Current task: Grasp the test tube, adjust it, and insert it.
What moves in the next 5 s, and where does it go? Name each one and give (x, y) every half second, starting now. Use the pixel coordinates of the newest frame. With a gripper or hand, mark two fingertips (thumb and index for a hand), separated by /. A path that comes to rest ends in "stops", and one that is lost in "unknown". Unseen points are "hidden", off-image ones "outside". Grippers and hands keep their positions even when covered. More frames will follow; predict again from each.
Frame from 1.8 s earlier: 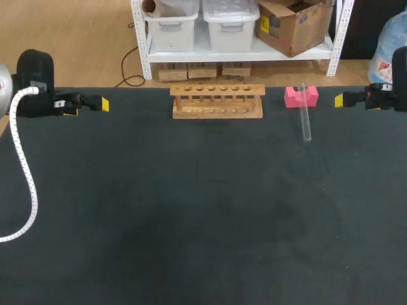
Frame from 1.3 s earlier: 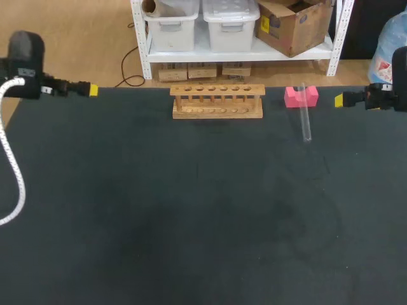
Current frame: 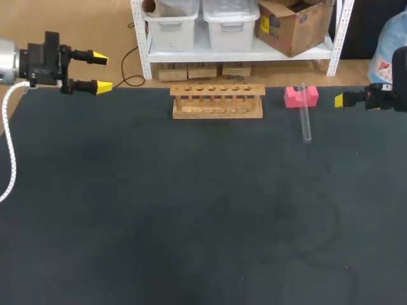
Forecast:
robot's left gripper: (108, 61)/(111, 85) (117, 61)/(117, 84) stops
robot's right gripper: (337, 103)/(366, 105) (337, 103)/(366, 105) (337, 91)/(367, 88) (307, 96)/(339, 89) (295, 97)/(329, 94) (294, 108)/(327, 103) (291, 112)/(325, 106) (292, 115)/(325, 110) (295, 113)/(319, 109) (300, 112)/(312, 110) (304, 111)/(311, 110)

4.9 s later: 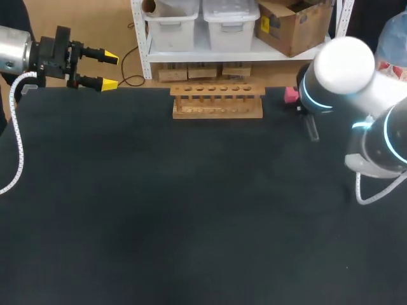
clear glass test tube: (308, 112) (310, 109) (305, 104) (294, 100) (262, 100) (240, 102) (239, 102) (238, 103) (238, 106) (238, 109) (244, 105)
robot's right gripper: (304, 111)/(311, 110) (305, 108)/(313, 107) (309, 104)/(317, 103) (291, 99)/(300, 98) (257, 99)/(265, 99) (236, 102)/(244, 102) (234, 102)/(242, 102) (234, 103)/(242, 103) (234, 106)/(242, 106) (234, 108)/(242, 108) (235, 103)/(243, 102)

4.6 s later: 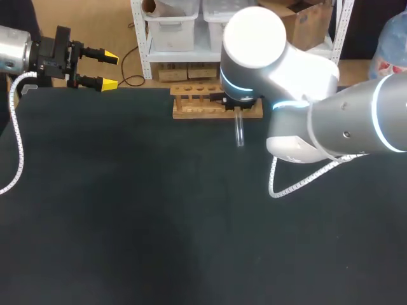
clear glass test tube: (238, 109) (245, 103) (256, 98) (268, 95) (268, 97) (268, 97) (268, 96) (268, 96) (268, 95) (266, 94) (265, 93)
human hand: outside outside outside (91, 5)/(88, 15) (114, 15)/(111, 25) (223, 39)/(221, 53) outside outside outside outside outside
robot's right gripper: (234, 108)/(242, 108) (236, 101)/(244, 100) (253, 93)/(262, 93) (264, 92)/(273, 92) stops

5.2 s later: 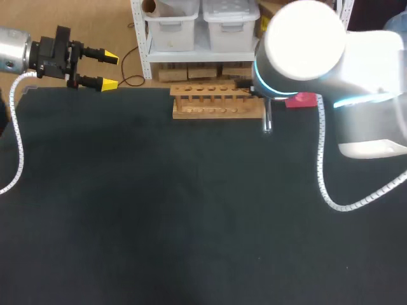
clear glass test tube: (265, 93) (248, 95) (242, 99) (240, 104) (239, 108) (244, 100) (248, 92) (253, 84) (257, 81) (259, 79) (260, 78)
robot's right gripper: (261, 92)/(269, 92) (245, 94)/(253, 94) (239, 99)/(247, 100) (237, 104)/(245, 104) (236, 107)/(244, 107) (237, 107)/(245, 107) (240, 95)/(248, 96) (250, 81)/(259, 82) (253, 78)/(262, 79) (254, 73)/(263, 74) (255, 73)/(264, 73)

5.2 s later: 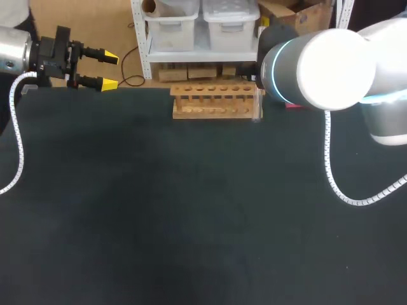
clear glass test tube: (260, 78) (257, 72) (245, 56) (240, 47) (235, 46) (236, 47) (237, 51) (238, 54) (239, 57) (238, 63) (236, 68)
robot's right gripper: (255, 73)/(264, 73) (252, 68)/(261, 68) (242, 54)/(250, 54) (236, 43)/(244, 44) (231, 43)/(239, 44) (232, 42)/(240, 42) (234, 45)/(243, 45) (235, 48)/(244, 48) (237, 55)/(245, 54) (235, 63)/(242, 63) (232, 68)/(240, 68)

